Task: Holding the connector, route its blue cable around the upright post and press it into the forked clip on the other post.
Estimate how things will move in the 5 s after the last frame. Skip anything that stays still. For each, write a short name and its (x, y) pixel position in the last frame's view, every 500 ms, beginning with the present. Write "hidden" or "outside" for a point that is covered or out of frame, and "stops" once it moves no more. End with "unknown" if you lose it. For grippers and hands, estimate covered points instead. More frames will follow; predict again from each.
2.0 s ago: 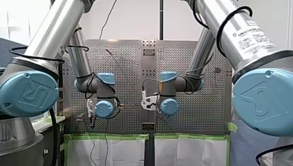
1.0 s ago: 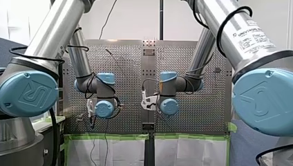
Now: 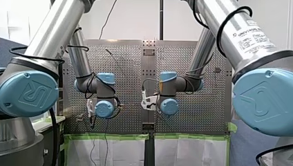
blue cable with connector: (114, 120) (114, 120) (114, 120) (114, 120) (114, 120) (114, 120) (114, 120) (114, 120) (114, 121) (112, 124) (111, 125)
robot's left gripper: (115, 101) (115, 101) (115, 101) (115, 101) (115, 101) (115, 101) (115, 101) (115, 101) (115, 101) (111, 112) (110, 113)

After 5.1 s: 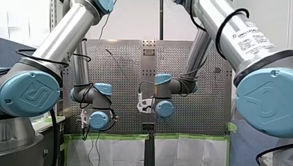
blue cable with connector: (111, 126) (110, 129) (107, 127) (103, 118) (103, 108) (100, 100) (95, 93) (94, 88) (94, 83) (96, 87) (98, 90)
robot's left gripper: (110, 113) (110, 113) (104, 118) (105, 108) (104, 92) (94, 81) (90, 65) (91, 48) (91, 35) (94, 44) (96, 50)
robot's right gripper: (154, 102) (155, 118) (153, 110) (154, 90) (156, 71) (151, 64) (146, 58) (146, 51) (144, 48) (142, 51) (143, 51)

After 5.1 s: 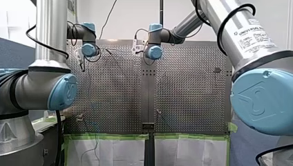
blue cable with connector: (99, 91) (100, 92) (101, 93) (102, 94) (103, 96) (104, 98) (105, 99) (109, 99) (112, 97) (115, 97) (118, 99)
robot's left gripper: (95, 51) (98, 53) (99, 57) (101, 60) (103, 66) (103, 70) stops
robot's right gripper: (143, 51) (144, 54) (144, 54) (145, 60) (147, 77) (153, 86) (155, 92) (160, 100) (170, 105) (178, 113) (183, 130)

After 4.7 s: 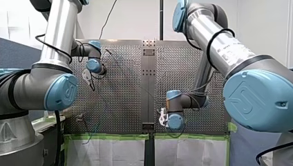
blue cable with connector: (116, 97) (119, 100) (121, 104) (122, 105) (121, 105) (120, 103) (119, 101) stops
robot's left gripper: (102, 72) (103, 72) (103, 72) (103, 72) (103, 72) (103, 72) (103, 72) (103, 72) (104, 73) (101, 68) (91, 69)
robot's right gripper: (180, 120) (182, 132) (181, 137) (184, 151) (183, 142) (183, 131) (181, 118) (182, 110) (181, 110) (179, 110) (179, 110)

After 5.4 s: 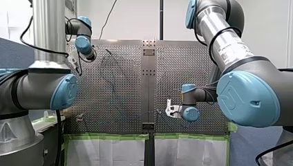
robot's left gripper: (90, 57) (92, 38) (98, 20) (107, 31) (107, 39) (103, 42) (96, 42) (95, 42) (96, 42) (100, 42) (106, 51)

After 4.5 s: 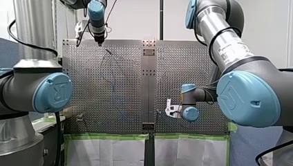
robot's left gripper: (100, 42) (106, 51) (114, 57) (118, 57) (116, 62) (113, 60) (110, 60) (110, 65) (107, 63) (109, 65) (110, 77)

